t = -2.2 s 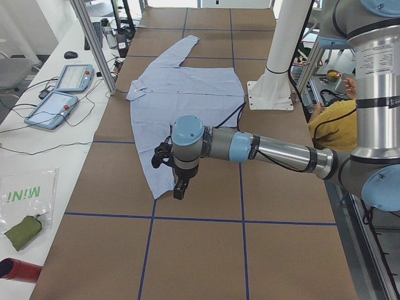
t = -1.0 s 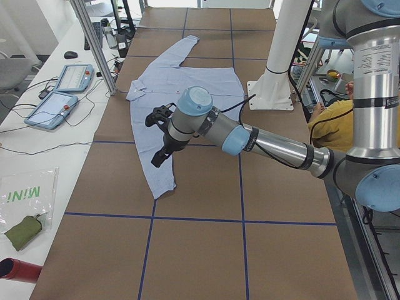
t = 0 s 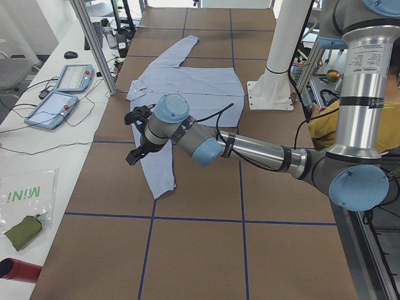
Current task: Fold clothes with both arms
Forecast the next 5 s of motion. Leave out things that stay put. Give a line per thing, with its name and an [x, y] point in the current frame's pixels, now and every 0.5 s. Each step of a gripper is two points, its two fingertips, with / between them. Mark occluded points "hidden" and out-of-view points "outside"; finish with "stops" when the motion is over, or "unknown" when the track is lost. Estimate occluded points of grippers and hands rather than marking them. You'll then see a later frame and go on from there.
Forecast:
robot's right gripper: [195, 8]/[194, 3] [191, 27]/[192, 23] [192, 36]/[194, 33] [194, 38]/[195, 36] [195, 39]/[197, 37] [196, 40]/[197, 38] [197, 40]/[197, 39] [196, 40]/[196, 40] [183, 42]/[183, 42] [168, 60]/[168, 60] [162, 75]/[162, 75]

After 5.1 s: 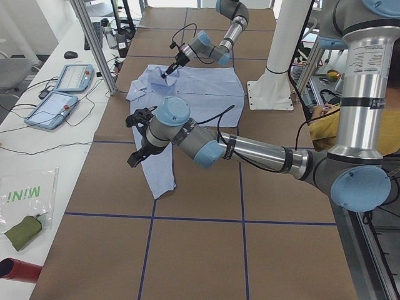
robot's left gripper: [134, 164]/[153, 152] [134, 165]/[153, 152] [135, 165]/[154, 152] [133, 163]/[153, 151] [140, 176]/[156, 162] [152, 185]/[163, 170] [166, 193]/[172, 176] [169, 194]/[172, 180] [168, 192]/[171, 182] [169, 192]/[170, 185] [170, 186]/[170, 186]
robot's right gripper: [162, 79]/[162, 79] [169, 92]/[169, 92] [170, 97]/[171, 93] [165, 90]/[168, 81] [160, 64]/[163, 56] [168, 32]/[168, 27] [178, 14]/[176, 10] [180, 11]/[178, 7] stops

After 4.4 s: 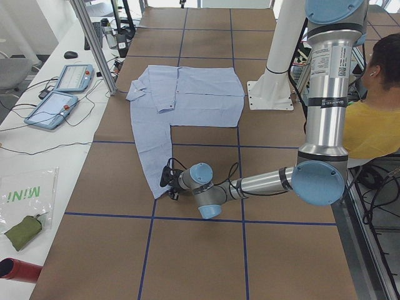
light blue shirt: [179, 108] [180, 106] [181, 104] [182, 102] [185, 98] stops
robot's left gripper: [168, 192]/[170, 184] [170, 188]/[170, 188] [170, 164]/[170, 164] [162, 117]/[162, 117] [167, 74]/[167, 74] [173, 65]/[173, 65] [179, 72]/[179, 72] [186, 73]/[187, 67] [189, 79]/[193, 67] [197, 87]/[203, 75] [206, 109]/[211, 96]
robot's right gripper: [182, 10]/[181, 6] [182, 10]/[181, 6] [183, 10]/[181, 6] [183, 10]/[181, 7] [183, 10]/[181, 7] [183, 10]/[181, 6] [183, 10]/[181, 6] [183, 10]/[181, 6] [184, 15]/[184, 12] [198, 32]/[199, 27] [216, 47]/[217, 42]

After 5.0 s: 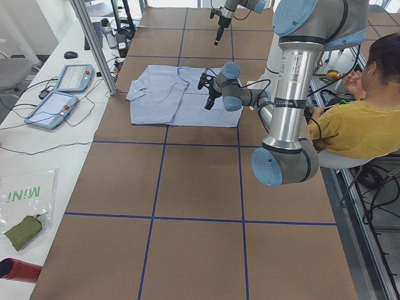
robot's left gripper: [206, 108]/[210, 95] [220, 121]/[221, 108] [227, 127]/[228, 116] [230, 126]/[230, 122] [231, 128]/[231, 124] [232, 128]/[232, 124] [234, 127]/[234, 124] [234, 125]/[234, 124] [234, 121]/[234, 121] [234, 118]/[234, 118] [234, 117]/[234, 117]
robot's right gripper: [215, 46]/[217, 41] [222, 52]/[223, 47] [223, 53]/[224, 48] [224, 53]/[225, 48] [224, 53]/[225, 48] [224, 54]/[225, 48] [224, 54]/[225, 48] [225, 55]/[226, 49] [227, 56]/[227, 51] [226, 59]/[228, 56] [228, 63]/[229, 61]

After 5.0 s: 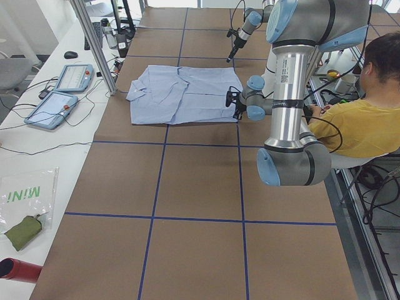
light blue shirt: [186, 95] [186, 95] [186, 95] [186, 95] [186, 95] [186, 95] [186, 95] [186, 95] [189, 91] [194, 87] [197, 85]
robot's left gripper: [234, 117]/[234, 117] [234, 117]/[234, 117] [235, 117]/[235, 117] [235, 117]/[235, 117] [235, 117]/[235, 117] [235, 117]/[235, 117] [235, 117]/[235, 117] [235, 117]/[235, 117] [235, 116]/[235, 116] [239, 96]/[239, 95] [250, 69]/[250, 69]
robot's right gripper: [227, 63]/[229, 61] [231, 66]/[232, 64] [232, 67]/[233, 65] [233, 69]/[234, 67] [233, 69]/[234, 68] [232, 69]/[232, 68] [231, 71]/[232, 69] [230, 71]/[231, 69] [230, 69]/[230, 68] [234, 51]/[234, 51] [235, 33]/[235, 33]

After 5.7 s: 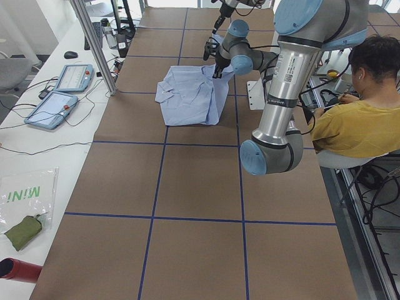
light blue shirt: [196, 92] [192, 93] [189, 93] [186, 94] [184, 94] stops
robot's left gripper: [214, 78]/[214, 78] [193, 83]/[193, 83] [178, 95]/[178, 95] [167, 110]/[167, 110] [160, 112]/[160, 111] [157, 112]/[157, 111] [160, 113]/[164, 107] [179, 119]/[186, 107] [201, 123]/[205, 111] [205, 125]/[208, 115] [208, 124]/[210, 116]
robot's right gripper: [213, 34]/[213, 34] [191, 34]/[192, 33] [175, 50]/[175, 50] [169, 59]/[169, 59] [166, 58]/[167, 58] [166, 59]/[166, 59] [165, 59]/[169, 56] [169, 53]/[174, 48] stops

